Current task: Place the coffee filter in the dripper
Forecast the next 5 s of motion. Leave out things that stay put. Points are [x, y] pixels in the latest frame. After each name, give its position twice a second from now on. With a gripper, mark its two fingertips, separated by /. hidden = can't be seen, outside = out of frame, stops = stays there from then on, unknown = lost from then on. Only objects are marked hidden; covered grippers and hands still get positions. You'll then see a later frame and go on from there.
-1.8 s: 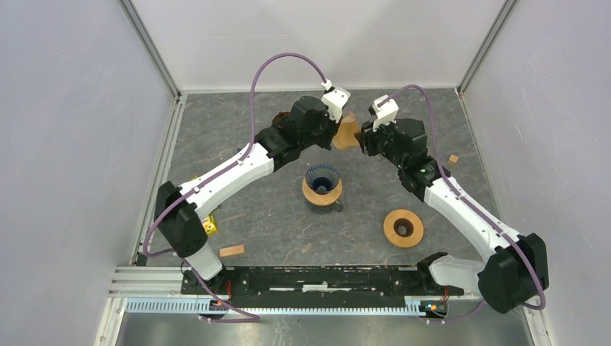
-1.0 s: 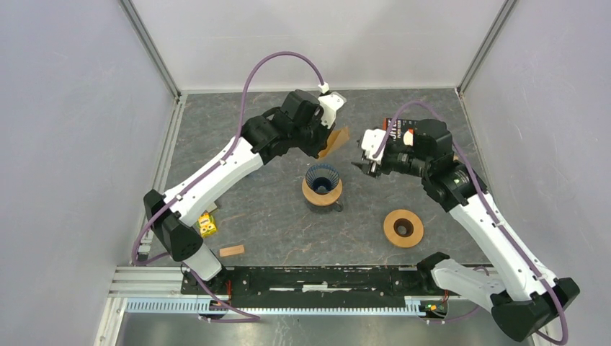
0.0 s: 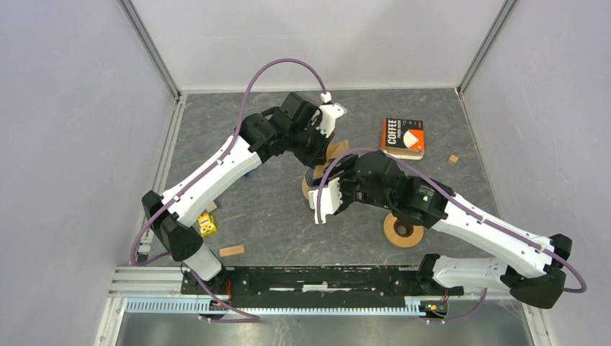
brown paper coffee filter: [332, 158] [331, 160] [330, 161] [329, 161] [326, 165] [323, 173] [322, 173] [327, 159] [334, 143] stops
robot's left gripper: [325, 162]/[325, 162] [325, 164]/[325, 164] [325, 166]/[325, 166] [324, 166]/[324, 166] [320, 168]/[320, 168] [314, 172]/[314, 172] [312, 174]/[312, 174] [320, 161]/[320, 161] [327, 147]/[327, 147] [331, 145]/[331, 145] [333, 142]/[333, 142]
robot's right gripper: [331, 182]/[328, 161] [330, 178]/[326, 158] [331, 175]/[326, 157] [332, 174]/[327, 160] [331, 174]/[329, 169] [330, 174]/[330, 174] [332, 173]/[332, 172] [344, 147]/[348, 138] [346, 139]/[360, 122] [340, 125]/[361, 110] [335, 127]/[355, 113]

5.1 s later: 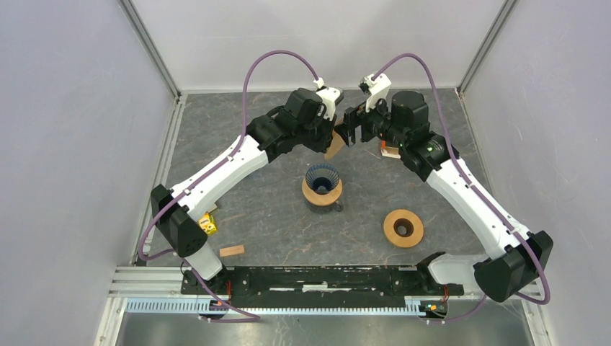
brown paper coffee filter: [335, 142] [332, 139] [335, 141] [338, 147] [340, 154] [341, 157] [341, 154] [341, 151] [336, 150] [331, 162] [327, 172]
robot's left gripper: [333, 142]/[333, 142] [333, 141]/[333, 141] [332, 144]/[332, 144] [335, 149]/[335, 149] [336, 155]/[336, 155] [335, 157]/[335, 157] [327, 150]/[329, 152] [320, 141]/[335, 153] [326, 146]/[326, 146] [321, 164]/[321, 164] [314, 176]/[314, 176]
robot's right gripper: [335, 127]/[356, 113] [339, 124]/[358, 112] [340, 121]/[356, 110] [335, 133]/[347, 119] [335, 139]/[340, 126] [336, 141]/[337, 138] [341, 139]/[341, 139] [344, 135]/[344, 135] [343, 135]/[343, 135] [332, 151]/[332, 151] [332, 164]/[332, 164]

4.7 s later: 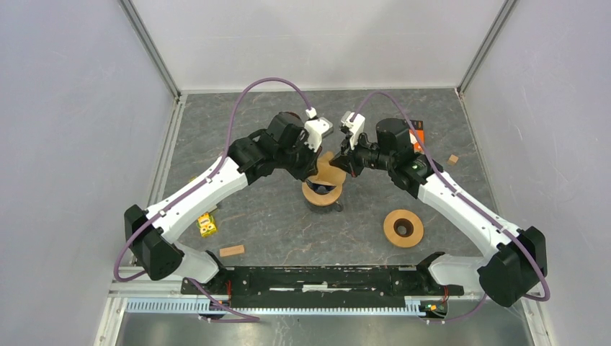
robot's left gripper: [317, 171]/[317, 171] [313, 174]/[314, 174] [310, 171]/[314, 174] [308, 167]/[316, 174] [306, 165]/[316, 175] [305, 163]/[317, 175] [306, 161]/[319, 173] [307, 163]/[320, 175] [308, 166]/[321, 178] [305, 172]/[318, 184] [304, 167]/[319, 182]
robot's right gripper: [330, 161]/[330, 161] [333, 164]/[333, 164] [333, 170]/[334, 168] [329, 175]/[335, 165] [330, 171]/[337, 158] [335, 181]/[339, 161] [329, 198]/[327, 176] [327, 205]/[322, 185] [327, 210]/[321, 191] [325, 210]/[320, 192] [325, 205]/[320, 185]

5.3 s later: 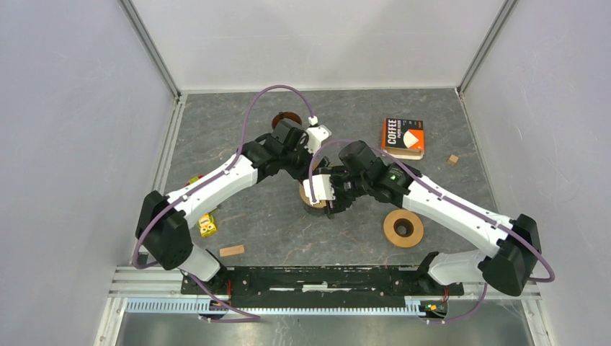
dark brown glass cup: [286, 128] hidden hidden [286, 128] [283, 144] [279, 161] [276, 177] [279, 170] stops
wooden ring holder: [403, 228] [403, 228] [403, 228] [403, 228] [403, 228] [403, 228] [403, 228] [403, 228] [405, 228] [403, 228] [393, 199]
robot's left gripper: [303, 163]/[320, 181] [292, 141]/[311, 156] [265, 123]/[285, 127] [269, 120]/[280, 120] [278, 135]/[278, 135] [270, 159]/[270, 159] [267, 173]/[267, 173] [270, 167]/[271, 167] [265, 160]/[277, 162] [262, 143]/[277, 147] [262, 137]/[278, 142]
robot's right gripper: [327, 204]/[323, 182] [336, 192]/[335, 169] [341, 177]/[344, 154] [344, 181]/[347, 159] [346, 183]/[349, 161] [357, 175]/[364, 155] [398, 190]/[407, 172] [407, 217]/[412, 197] [405, 223]/[409, 205] [401, 224]/[405, 207] [399, 193]/[400, 189]

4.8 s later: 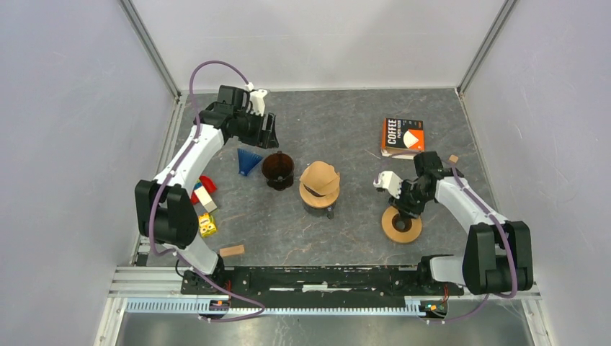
wooden ring holder: [402, 224] [373, 147] [318, 125] [306, 129] [304, 136] [303, 139] [282, 149] [280, 159] [276, 159] stops
robot's left gripper: [262, 140]/[278, 145] [265, 126]/[281, 132] [278, 114]/[294, 117] [285, 127]/[295, 128] [289, 133]/[296, 134] [292, 135]/[292, 135] [270, 149]/[270, 149] [268, 158]/[268, 157] [264, 159]/[265, 158] [263, 164]/[266, 160] [260, 167]/[264, 162]
robot's right gripper: [401, 214]/[403, 207] [375, 137]/[379, 129] [321, 115]/[326, 108] [310, 123]/[315, 116] [308, 128]/[313, 121] [307, 132]/[312, 124] [302, 132]/[309, 119] [306, 137]/[312, 123] [307, 143]/[314, 129] [308, 146]/[315, 133] [309, 148]/[315, 134]

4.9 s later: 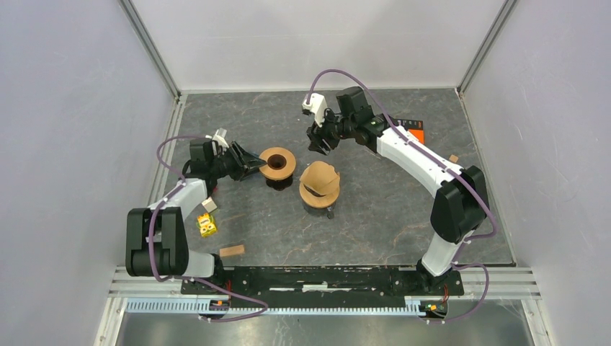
robot's left gripper: [260, 167]/[265, 162] [249, 166]/[259, 160] [231, 143]/[250, 140] [232, 139]/[252, 136] [235, 154]/[253, 151] [237, 158]/[252, 155] [237, 162]/[247, 161] [231, 163]/[244, 163] [234, 161]/[242, 163] [235, 157]/[237, 157] [234, 155]/[234, 155]
robot's right gripper: [309, 148]/[315, 134] [310, 149]/[315, 135] [367, 136]/[379, 124] [378, 154]/[389, 143] [375, 159]/[386, 147] [375, 159]/[386, 147] stops

